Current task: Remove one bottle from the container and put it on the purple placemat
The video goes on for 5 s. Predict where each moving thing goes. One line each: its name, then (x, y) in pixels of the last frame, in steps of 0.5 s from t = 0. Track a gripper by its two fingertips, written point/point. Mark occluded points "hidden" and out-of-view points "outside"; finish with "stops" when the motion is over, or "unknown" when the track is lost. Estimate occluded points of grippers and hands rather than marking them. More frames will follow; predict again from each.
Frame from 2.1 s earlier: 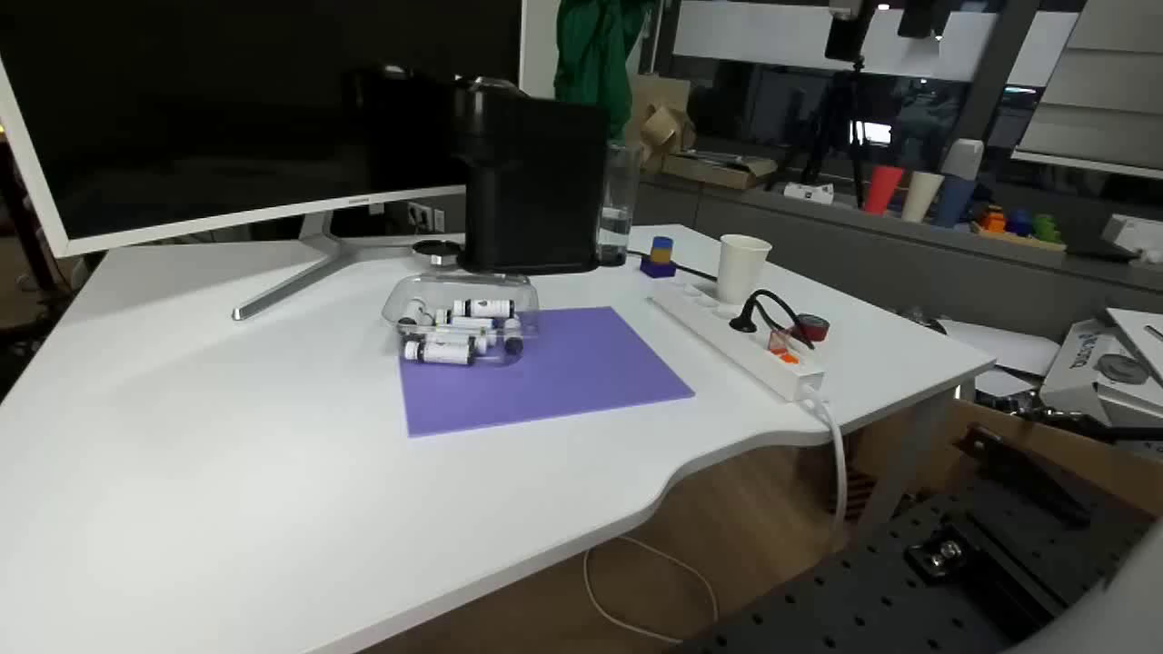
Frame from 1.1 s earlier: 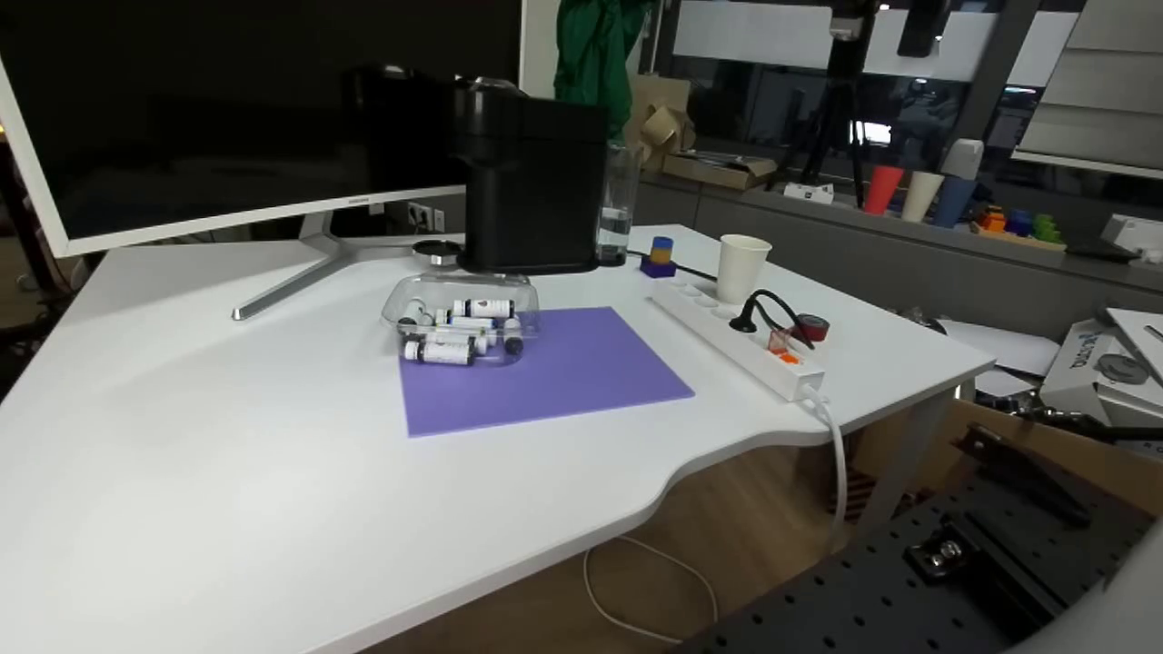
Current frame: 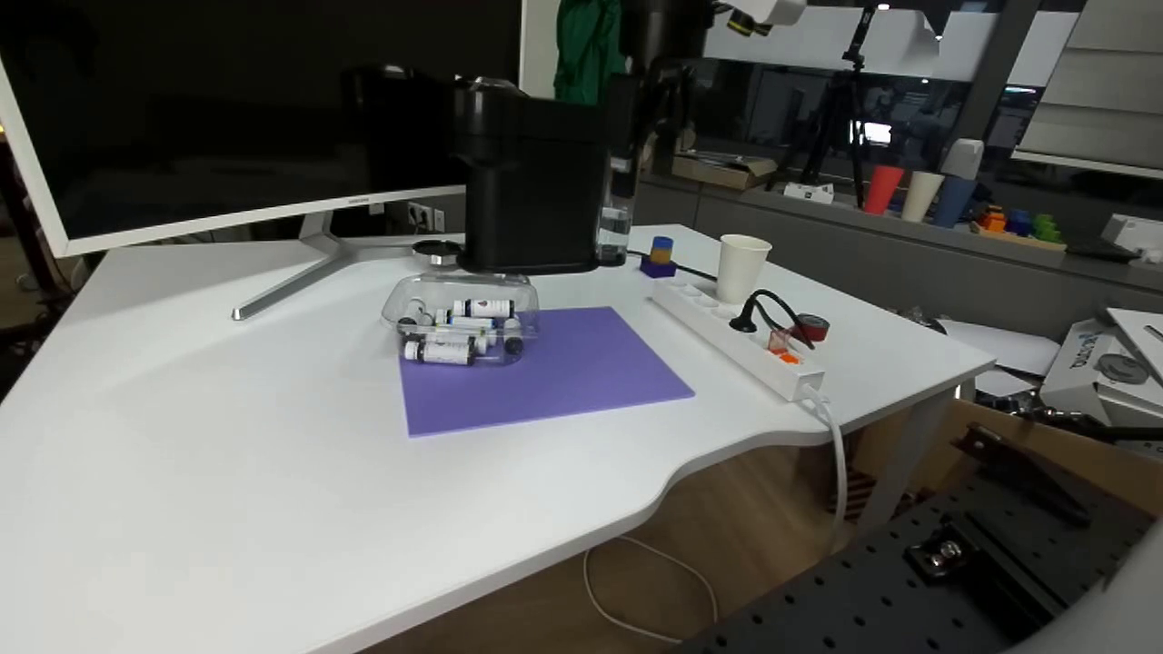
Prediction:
gripper: (657, 173)/(624, 193) (614, 188)/(588, 207) (571, 202)/(553, 229) (507, 240)/(496, 271) (487, 268)/(478, 299) (485, 287)/(477, 318) (488, 298)/(479, 329) (499, 313)/(491, 342) (503, 325)/(500, 344) (501, 343)/(501, 345) (497, 320)/(497, 321)

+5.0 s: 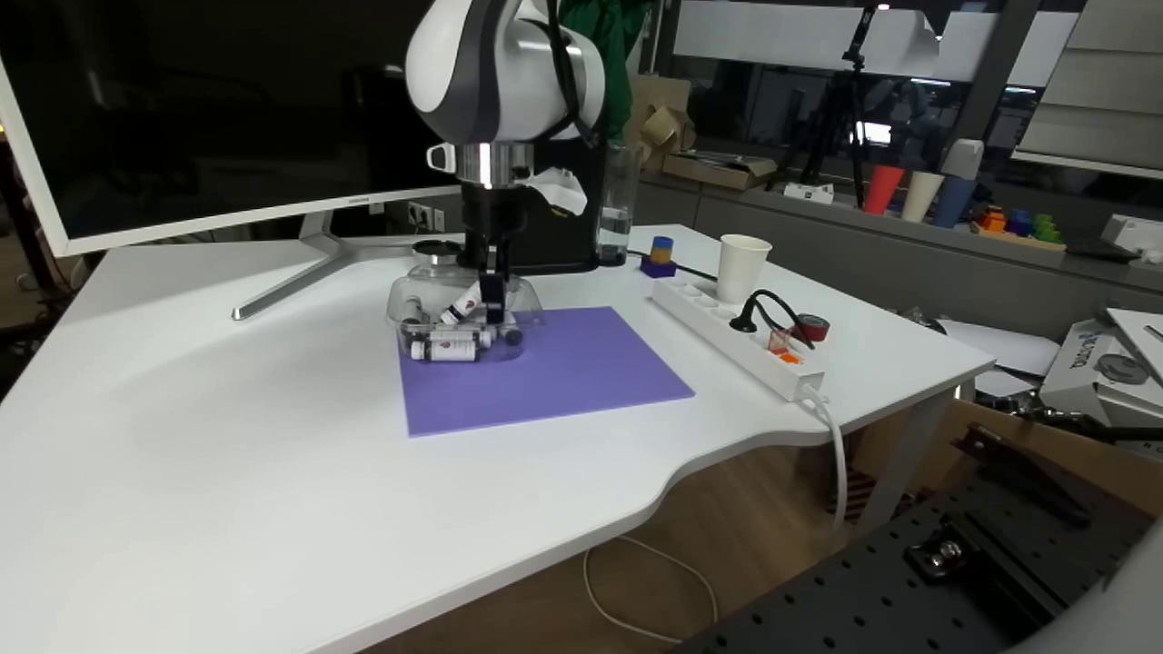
small white-labelled bottle: (465, 303) (476, 313) (500, 316) (500, 319) (498, 319) (496, 317) (495, 316) (496, 293) (538, 257) (604, 273) (615, 326)
gripper: (497, 320)/(497, 321) (497, 249)/(497, 250) (506, 249)/(503, 259) (499, 275)/(483, 297) (509, 293)/(471, 315) (517, 308)/(470, 328) (503, 314)/(473, 325) (492, 294)/(477, 299) (533, 236)/(518, 240) (615, 272)/(600, 275) (628, 315)/(602, 320)

